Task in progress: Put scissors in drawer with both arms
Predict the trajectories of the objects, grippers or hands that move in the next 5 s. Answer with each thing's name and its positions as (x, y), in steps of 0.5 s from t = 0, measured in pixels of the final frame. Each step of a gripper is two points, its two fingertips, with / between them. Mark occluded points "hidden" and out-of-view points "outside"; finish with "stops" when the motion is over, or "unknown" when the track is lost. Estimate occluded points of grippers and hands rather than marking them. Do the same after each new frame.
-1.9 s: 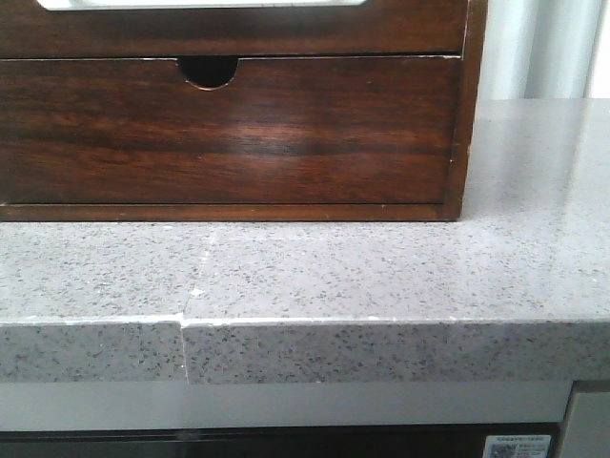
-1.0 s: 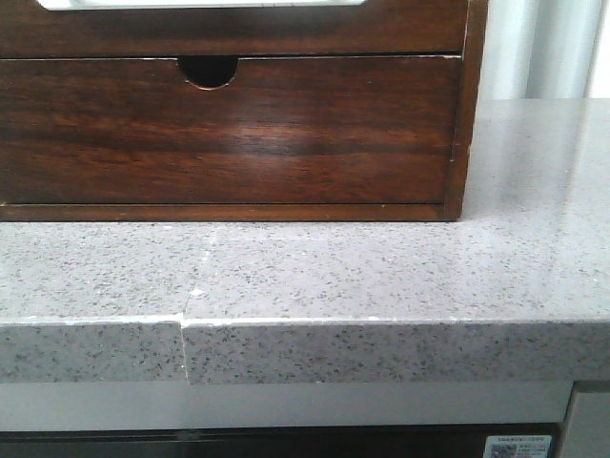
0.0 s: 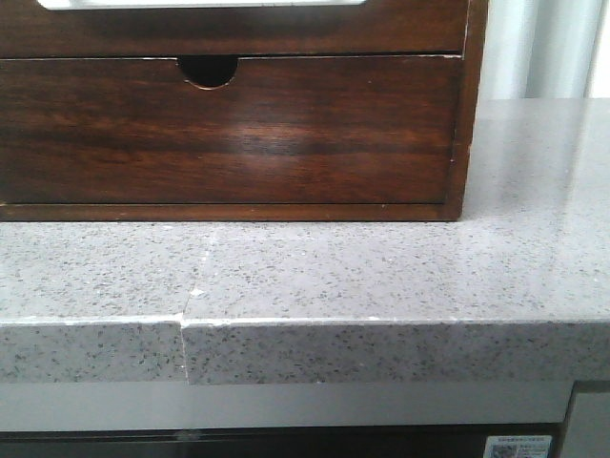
dark wooden drawer with white handle: (232, 27) (232, 27) (232, 27) (232, 27) (232, 27) (232, 27) (232, 27) (232, 27) (235, 28) (249, 34) (264, 40)
left gripper: outside outside outside outside outside outside (24, 56)/(17, 48) (80, 34)/(72, 25) (103, 23)/(93, 12) outside outside

